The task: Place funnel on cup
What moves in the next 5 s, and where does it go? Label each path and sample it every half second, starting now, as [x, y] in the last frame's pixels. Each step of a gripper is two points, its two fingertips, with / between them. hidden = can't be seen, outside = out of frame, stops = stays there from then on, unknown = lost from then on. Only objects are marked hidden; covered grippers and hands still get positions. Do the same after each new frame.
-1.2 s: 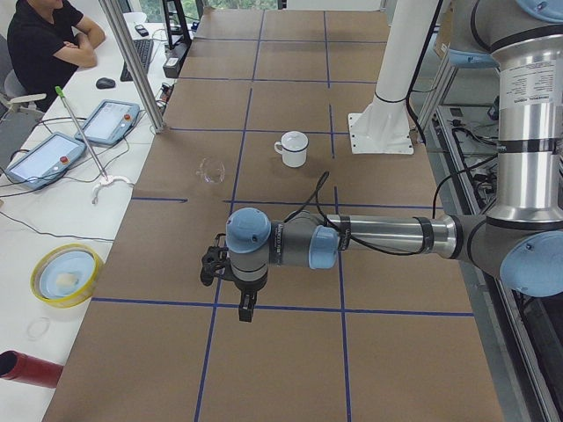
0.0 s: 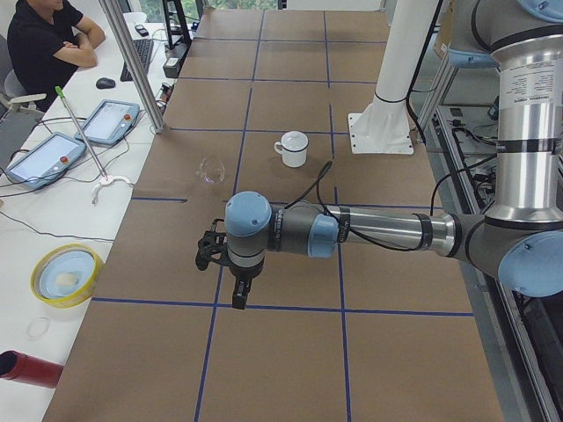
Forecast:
black robot gripper: [238, 309]/[239, 302] [225, 269]/[228, 266] [213, 229]/[217, 230] [201, 190]/[206, 193] [243, 160]/[245, 161] [286, 132]/[286, 128] [289, 135]/[289, 131] [292, 138]/[292, 133] [293, 139]/[294, 135] [293, 140]/[293, 136] [291, 136]/[291, 133]

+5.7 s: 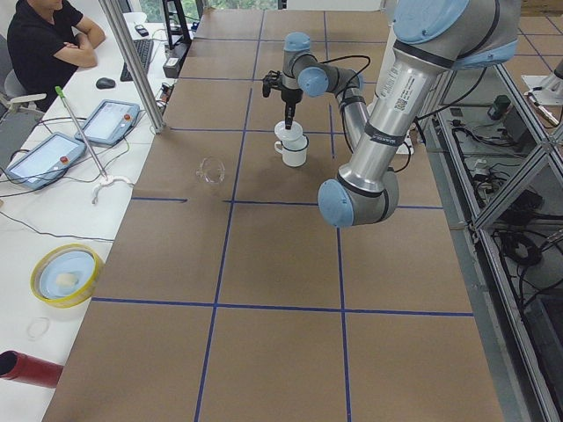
white round lid: [289, 130] [284, 150] [280, 171] [277, 186] stops
clear glass funnel: [211, 171] [211, 171] [211, 171] [211, 171] [211, 171] [211, 171] [211, 171] [211, 171] [211, 171] [206, 151] [232, 139]
black robot gripper: [288, 129]/[289, 127] [283, 150]/[284, 147] [279, 171]/[280, 167] [271, 184]/[273, 180] [253, 171]/[258, 169] [236, 159]/[243, 157] [223, 165]/[231, 164] [213, 168]/[221, 168] [210, 165]/[216, 166] [206, 144]/[211, 146] [232, 133]/[235, 134]

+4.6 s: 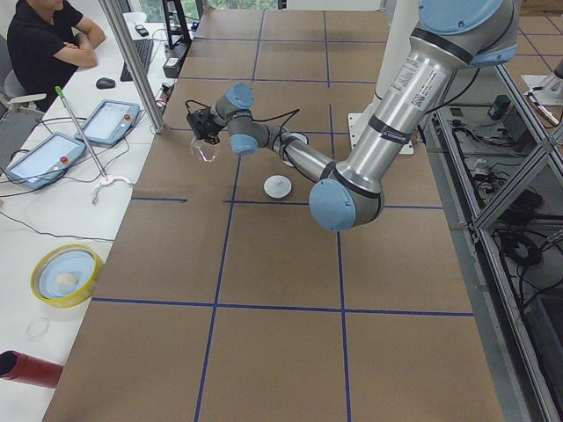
clear glass funnel: [205, 148] [236, 138] [268, 127] [292, 120] [294, 124] [295, 128] [295, 133] [295, 138] stops
black robot gripper: [206, 142]/[210, 143] [236, 131]/[239, 133] [266, 121]/[269, 122] [289, 114]/[292, 115] [291, 119]/[293, 120] [293, 123]/[295, 124] [293, 126]/[296, 126] [294, 128]/[296, 129] [293, 119]/[295, 120] [273, 119]/[276, 120] [225, 137]/[231, 139]

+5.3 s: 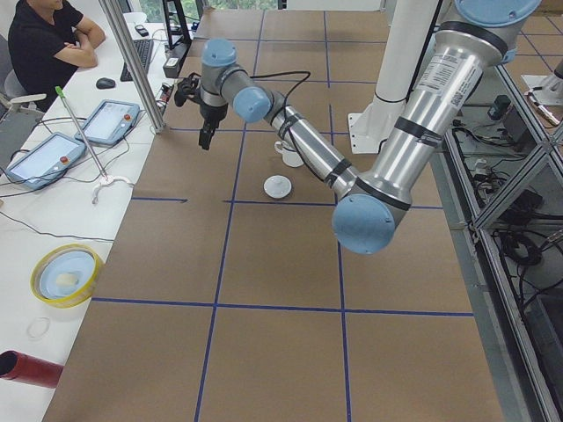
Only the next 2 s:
black robot gripper: [201, 146]/[207, 149] [223, 234]/[227, 233] [244, 317]/[246, 311] [248, 319]/[250, 314] [252, 322]/[254, 316]

